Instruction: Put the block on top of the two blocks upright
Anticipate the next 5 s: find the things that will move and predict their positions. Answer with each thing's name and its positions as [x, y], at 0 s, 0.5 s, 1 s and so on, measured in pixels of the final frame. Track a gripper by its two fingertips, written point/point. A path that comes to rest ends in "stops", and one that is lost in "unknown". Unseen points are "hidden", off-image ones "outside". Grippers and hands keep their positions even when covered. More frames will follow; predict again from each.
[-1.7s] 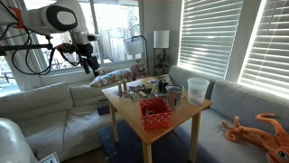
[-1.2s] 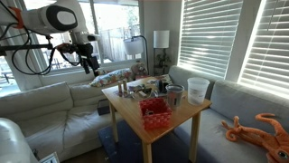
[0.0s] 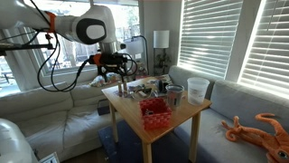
gripper: [123, 82]/[108, 82] [135, 86]/[121, 89] [136, 86]/[123, 90] [136, 86]/[123, 90] [138, 86]/[125, 91] [142, 88]/[130, 93] [145, 90]/[134, 95] [147, 91]/[137, 95] [148, 92]/[140, 95] [145, 93]/[140, 95] [145, 93]/[140, 95]

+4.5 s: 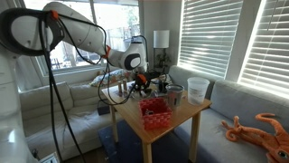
light wooden block: [142, 94] [142, 94] [144, 94] [144, 92] [139, 81] [135, 75] [132, 75] [119, 72] [119, 72] [118, 72] [117, 74]
gripper: [145, 93]/[140, 94] [146, 93]/[140, 95] [147, 94]/[141, 96] [146, 93]/[143, 94] [141, 81]/[137, 81] [138, 77]/[134, 77] [135, 77]/[131, 78] [122, 75]/[118, 75] [121, 75]/[117, 75] [121, 74]/[118, 74] [117, 76]/[115, 76]

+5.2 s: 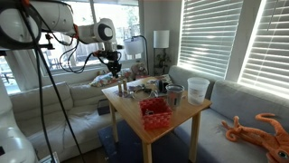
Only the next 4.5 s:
light wooden block: [116, 75] [119, 77] [121, 79] stops
gripper: [117, 78]/[115, 77] [121, 79]/[118, 78] [122, 81]/[120, 80] [122, 80]/[120, 79] [123, 80]/[120, 79] [123, 80]/[121, 80] [124, 80]/[121, 79] [125, 78]/[118, 76] [119, 68]/[109, 68] [117, 61]/[104, 62]

